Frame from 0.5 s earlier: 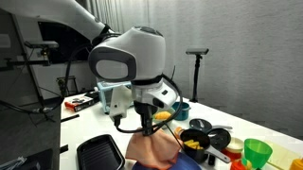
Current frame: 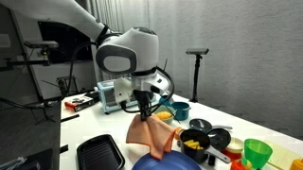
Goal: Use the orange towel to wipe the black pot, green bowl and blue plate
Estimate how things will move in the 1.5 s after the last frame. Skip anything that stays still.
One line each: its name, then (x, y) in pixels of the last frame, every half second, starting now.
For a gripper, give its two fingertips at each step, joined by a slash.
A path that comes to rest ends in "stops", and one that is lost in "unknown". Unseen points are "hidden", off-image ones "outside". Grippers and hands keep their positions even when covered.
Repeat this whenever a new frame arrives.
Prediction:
orange towel: (152, 134) (136, 127) (131, 130) (133, 131)
gripper: (143, 121)/(143, 120) (129, 116)/(128, 116) (129, 121)/(129, 121) (130, 128)/(130, 127)

